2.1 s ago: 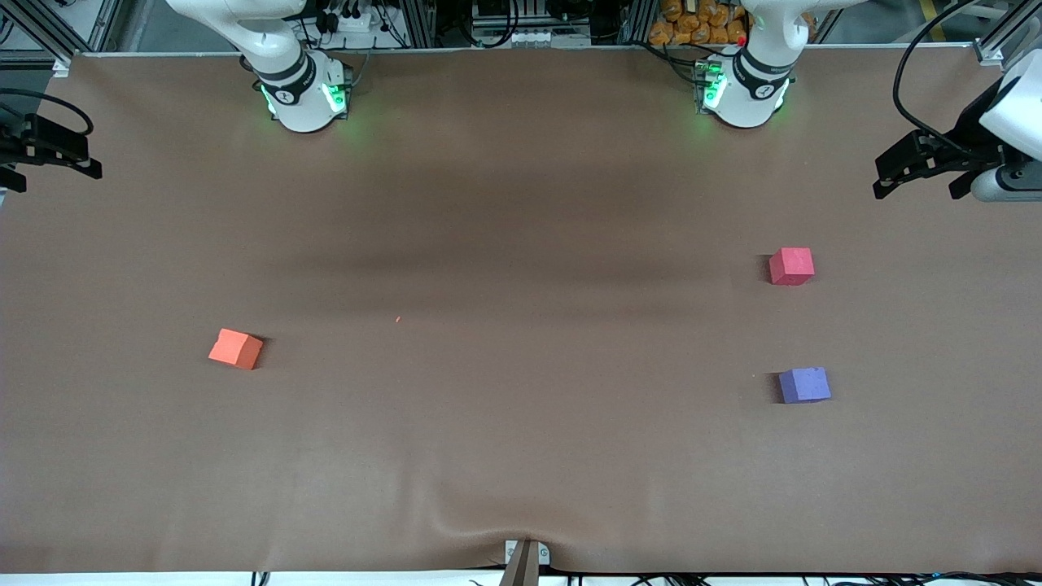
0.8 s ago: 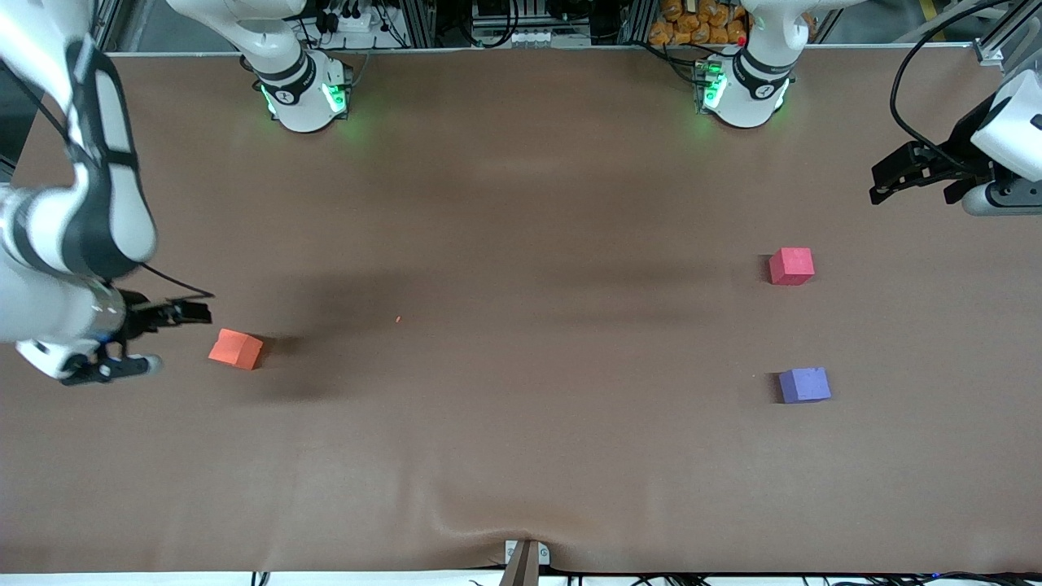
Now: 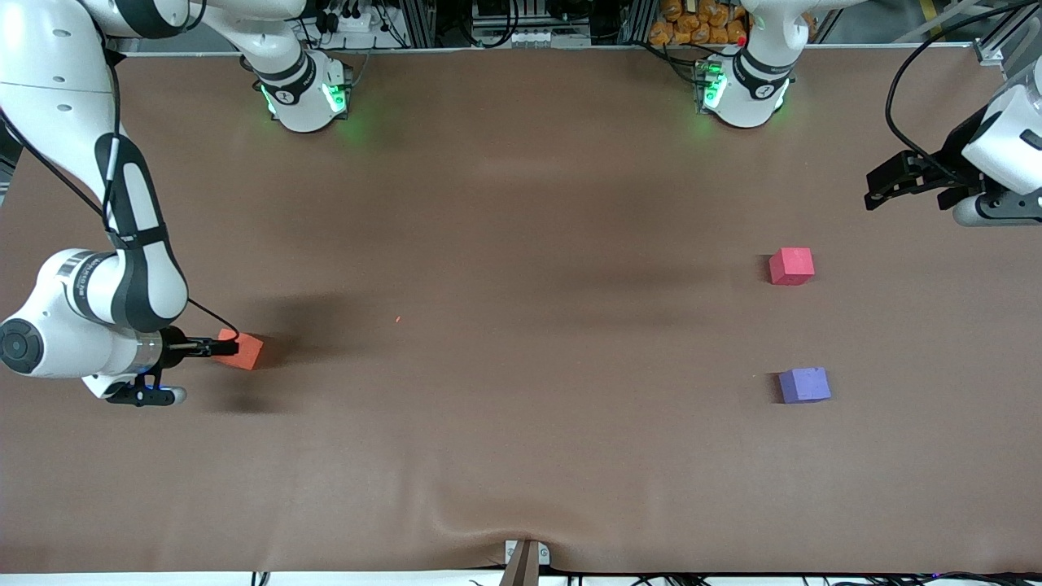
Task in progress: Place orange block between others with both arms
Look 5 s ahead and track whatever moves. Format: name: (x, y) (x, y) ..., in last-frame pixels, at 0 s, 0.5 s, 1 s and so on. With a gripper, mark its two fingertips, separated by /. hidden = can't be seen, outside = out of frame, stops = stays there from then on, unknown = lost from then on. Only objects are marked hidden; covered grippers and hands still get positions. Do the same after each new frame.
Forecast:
orange block: (236, 348) (238, 349) (239, 348) (246, 367) (367, 342) (447, 313) (520, 284) (537, 288) stops
robot's left gripper: (870, 205)/(937, 203) (875, 200)/(942, 198) (883, 199)/(950, 197) (883, 199)/(950, 197) (890, 196)/(959, 194) (893, 195)/(962, 194) (887, 198)/(956, 197) (865, 209)/(930, 211) (752, 248)/(812, 252) (578, 272)/(627, 263) (529, 285)/(572, 272)
robot's right gripper: (192, 347)/(233, 348) (201, 344)/(240, 352) (218, 344)/(248, 351) (223, 363)/(246, 368) (349, 344)/(375, 347) (480, 286)/(505, 285) (516, 275)/(539, 273) (507, 283)/(548, 280) (455, 287)/(500, 285) (265, 220)/(322, 213) (62, 198)/(129, 188)

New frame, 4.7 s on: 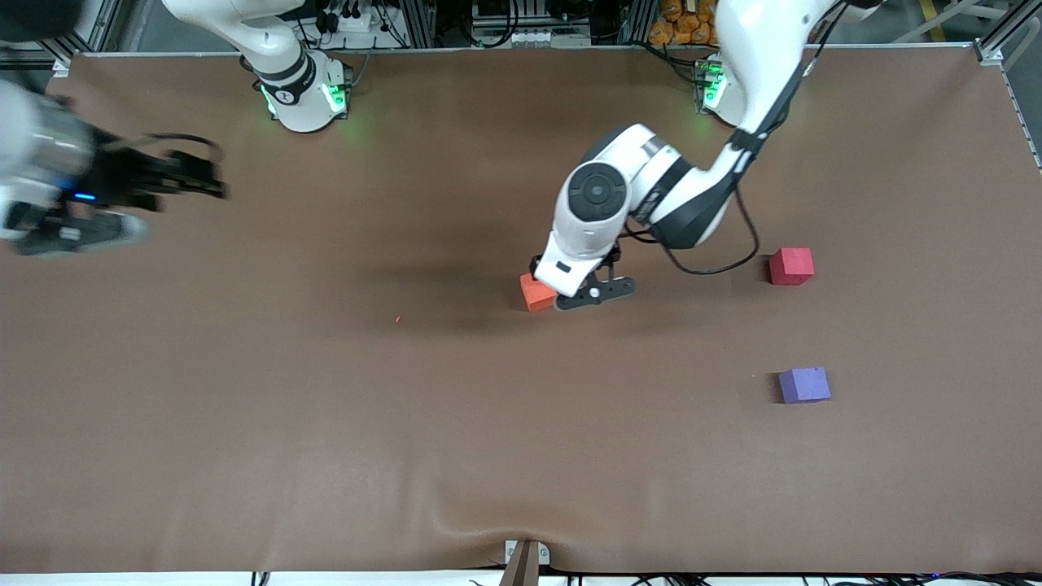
orange block: (539, 290) (539, 290) (539, 290) (541, 295) (544, 300) hidden hidden (799, 329) stops
robot's left gripper: (549, 276)/(595, 265) (526, 289)/(567, 278) (523, 290)/(564, 278) (523, 295)/(553, 285) (554, 318)/(577, 308) (663, 327)/(690, 319) (770, 328)/(798, 324) (787, 331)/(812, 329) (786, 327)/(811, 325) (782, 326)/(807, 325) (781, 333)/(824, 330)
robot's right gripper: (163, 205)/(224, 192) (50, 195)/(120, 185) (33, 184)/(105, 175) (31, 182)/(100, 173) (33, 182)/(102, 173) stops

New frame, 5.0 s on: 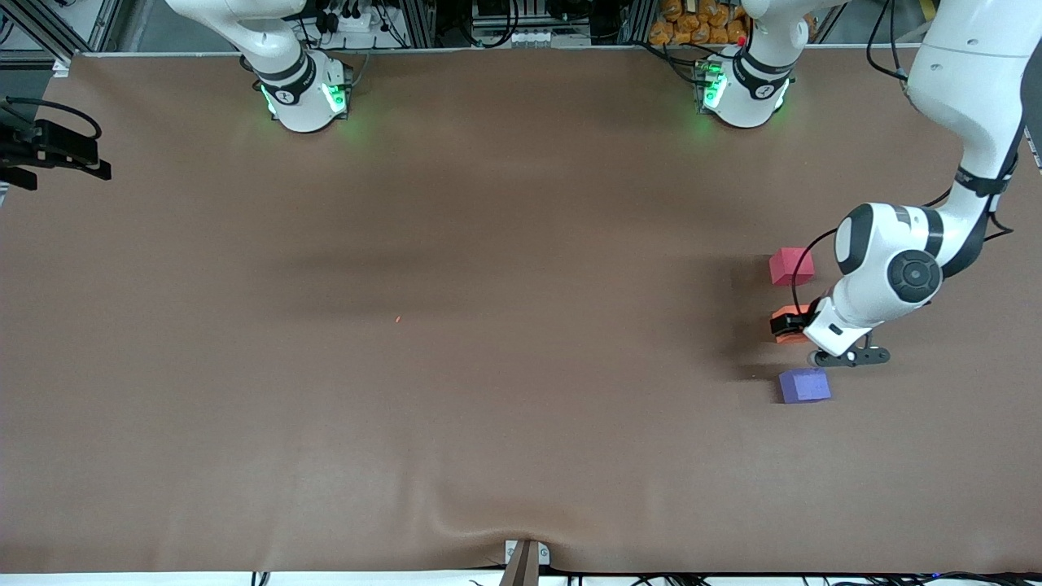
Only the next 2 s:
robot's left gripper: (780, 333)/(823, 330) (829, 323)/(885, 319) (856, 285)/(919, 278) (864, 261)/(926, 253) (866, 260)/(928, 252)

